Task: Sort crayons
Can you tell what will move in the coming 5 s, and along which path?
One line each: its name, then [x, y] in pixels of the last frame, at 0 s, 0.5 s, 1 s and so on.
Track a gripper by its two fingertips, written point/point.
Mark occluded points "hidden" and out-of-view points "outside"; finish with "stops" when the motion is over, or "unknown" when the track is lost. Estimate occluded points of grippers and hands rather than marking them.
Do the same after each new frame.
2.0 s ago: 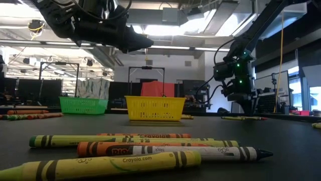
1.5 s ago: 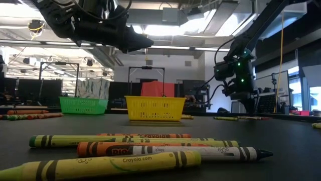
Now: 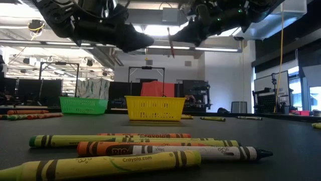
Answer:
red crayon: [171, 43] [163, 30] [157, 20] [154, 15] [154, 18] [145, 37] [118, 70] [97, 85] hidden hidden hidden
left gripper: [154, 41]/[152, 43] [156, 29]/[154, 32] [157, 21]/[155, 25] [157, 19]/[155, 22] [157, 21]/[155, 22] [147, 39]/[145, 41] [118, 73]/[117, 73] [103, 84]/[102, 84] [117, 74]/[115, 75] [130, 65]/[128, 66] [141, 57]/[139, 59]
right gripper: [169, 38]/[171, 39] [162, 25]/[163, 26] [157, 15]/[158, 17] [153, 11]/[155, 13] [155, 15]/[157, 17] [174, 36]/[175, 38] [198, 60]/[199, 61] [203, 67]/[205, 68] [217, 77]/[220, 77] [230, 88]/[234, 87] [241, 102]/[245, 100]

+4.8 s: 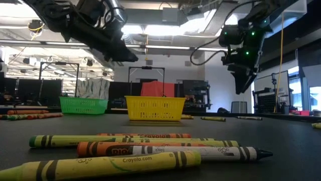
black crayon with grey wrapper: [249, 118] [249, 118] [249, 118] [240, 113] [227, 105] [196, 87] [167, 76] hidden hidden hidden hidden
left gripper: [138, 59]/[136, 60] [145, 59]/[142, 60] [148, 59]/[145, 61] [148, 58]/[145, 60] stops
right gripper: [238, 94]/[243, 93] [247, 112]/[246, 110] [250, 119]/[247, 118] [241, 115]/[240, 113] [229, 106]/[228, 104] [197, 89]/[198, 88] [168, 79]/[169, 80] [164, 87]/[166, 89] [192, 84]/[194, 85] [213, 104]/[215, 103] [211, 121]/[211, 119]

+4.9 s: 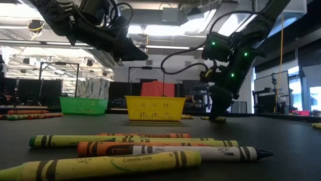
green crayon with yellow-green wrapper: [213, 119] [211, 119] [234, 100] [271, 72] hidden hidden hidden hidden hidden hidden hidden
left gripper: [148, 57]/[145, 59] [148, 57]/[145, 59] [149, 56]/[146, 58] [149, 56]/[146, 58] [150, 53]/[147, 55] [150, 52]/[147, 54] [150, 52]/[147, 54] [150, 52]/[147, 54] [149, 56]/[146, 58] [146, 64]/[143, 65] [145, 65]/[143, 66]
right gripper: [211, 121]/[211, 119] [211, 121]/[211, 119] [236, 103]/[235, 101] [275, 74]/[273, 73] outside outside outside outside [243, 75]/[240, 73] [210, 95]/[208, 94] [193, 110]/[192, 109]

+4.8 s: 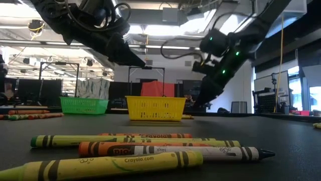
yellow crayon: [183, 117] [183, 117] [183, 117] [184, 117] [197, 103] [239, 84] hidden hidden hidden hidden hidden
right gripper: [195, 108]/[194, 107] [192, 114]/[190, 112] [189, 119]/[187, 117] [192, 120]/[190, 118] [210, 102]/[209, 101] [253, 83]/[251, 82] outside outside outside outside [303, 66]/[301, 65]

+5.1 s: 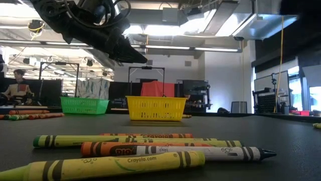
green crayon with yellow-green wrapper: [180, 116] [180, 116] [180, 116] [180, 116] [180, 116] [180, 116] [180, 116] [194, 114] [210, 117] stops
left gripper: [147, 60]/[145, 62] [147, 61]/[145, 63] [148, 59]/[145, 61] [150, 53]/[147, 55] [151, 49]/[148, 52] stops
right gripper: [303, 66]/[301, 65] [241, 83]/[239, 82] [200, 98]/[198, 97] [192, 111]/[190, 109] [187, 118]/[185, 117] [188, 118]/[186, 117] [189, 119]/[187, 117] [206, 116]/[204, 114] [221, 117]/[219, 115] [210, 112]/[209, 110] [211, 116]/[210, 114]

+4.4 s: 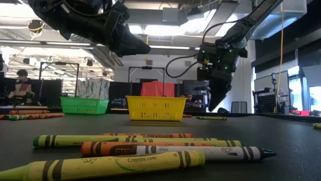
green crayon with yellow-green wrapper: [211, 118] [212, 118] [213, 118] [221, 104] [241, 82] hidden hidden hidden hidden hidden hidden
right gripper: [210, 112]/[209, 110] [211, 115]/[210, 113] [211, 118]/[210, 117] [218, 105]/[218, 104] [238, 84]/[236, 83] outside outside outside outside [262, 74]/[260, 72] [204, 93]/[202, 91]

